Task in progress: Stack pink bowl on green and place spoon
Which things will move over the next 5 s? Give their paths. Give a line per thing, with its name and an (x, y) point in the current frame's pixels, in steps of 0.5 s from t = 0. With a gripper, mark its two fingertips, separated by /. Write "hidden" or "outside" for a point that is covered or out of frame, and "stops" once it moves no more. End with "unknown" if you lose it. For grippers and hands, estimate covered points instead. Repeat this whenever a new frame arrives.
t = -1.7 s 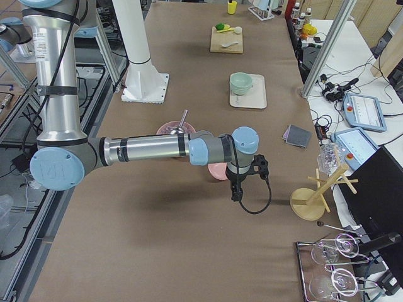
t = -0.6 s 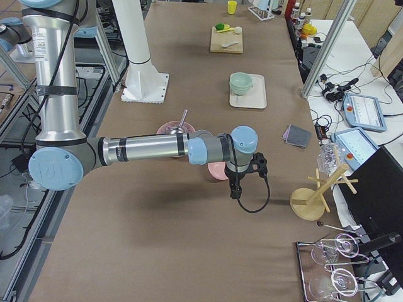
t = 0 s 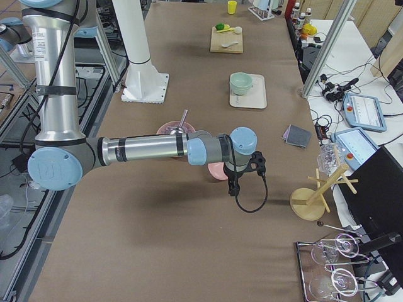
small pink bowl: (220, 169) (220, 169) (220, 169) (220, 169) (220, 169) (225, 161) (231, 151) (242, 114) (247, 87) (244, 79) (242, 71)
robot's left gripper: outside outside outside/(226, 2) (227, 4)/(226, 8) (227, 5)/(227, 9) (227, 5)/(227, 9) (228, 8)/(227, 13) (232, 19)/(233, 25) (230, 32)/(233, 37) (229, 41)/(231, 45) (230, 45)/(232, 47)
robot's right gripper: (228, 172)/(231, 192) (227, 170)/(231, 190) (227, 168)/(231, 187) (228, 169)/(231, 187) (225, 172)/(227, 187) (224, 179)/(224, 184) (229, 165)/(230, 166) (243, 120)/(243, 121) (240, 91)/(240, 91) (237, 80)/(237, 80) (236, 77)/(236, 78)

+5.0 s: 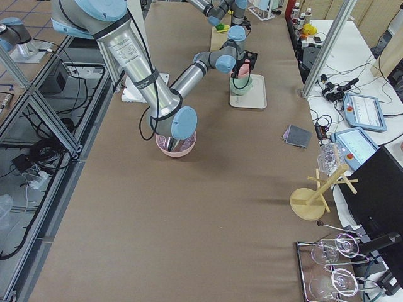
small pink bowl: (242, 70) (241, 72) (241, 74) (241, 77) hidden hidden hidden (241, 78) stops
robot's left gripper: (230, 45)/(232, 47) (232, 46)/(232, 47) (235, 47)/(235, 48) (240, 49)/(241, 50) (247, 53)/(248, 53) (248, 66)/(248, 66) (245, 74)/(246, 75) (237, 62)/(242, 63) (234, 32)/(234, 35) (232, 6)/(229, 11) outside/(226, 2)
robot's right gripper: (236, 77)/(236, 78) (236, 78)/(236, 78) (238, 81)/(238, 82) (236, 81)/(235, 85) (243, 78)/(239, 91) (247, 94)/(244, 109) (247, 102)/(245, 118) (250, 106)/(248, 122) (252, 135)/(254, 152) (250, 162)/(255, 180) (250, 183)/(255, 203)

